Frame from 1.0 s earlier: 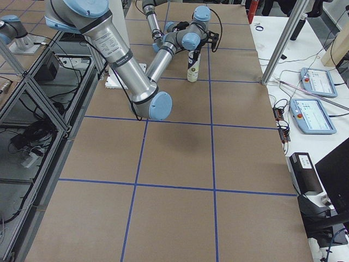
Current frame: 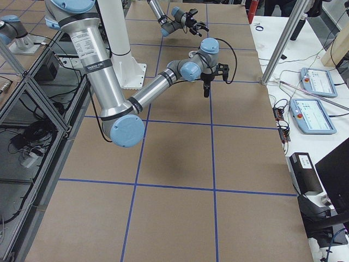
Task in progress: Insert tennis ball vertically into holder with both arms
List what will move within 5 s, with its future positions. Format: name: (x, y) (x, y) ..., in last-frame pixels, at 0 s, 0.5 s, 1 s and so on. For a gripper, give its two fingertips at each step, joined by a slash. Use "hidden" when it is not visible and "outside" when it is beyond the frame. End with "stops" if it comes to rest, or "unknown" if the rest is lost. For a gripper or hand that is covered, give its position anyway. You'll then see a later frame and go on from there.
robot's left gripper: (208, 32)/(201, 37) (215, 26)/(210, 32) (217, 20)/(215, 25) (211, 14)/(212, 19) (207, 3)/(207, 8) outside/(201, 1) outside/(197, 0) outside/(197, 1) outside/(196, 3) stops
robot's right gripper: (206, 83)/(206, 96) (210, 97)/(211, 110) (216, 108)/(218, 121) (217, 127)/(220, 141) (217, 142)/(219, 158) (214, 150)/(216, 167) (213, 149)/(215, 166) (212, 150)/(214, 167) stops

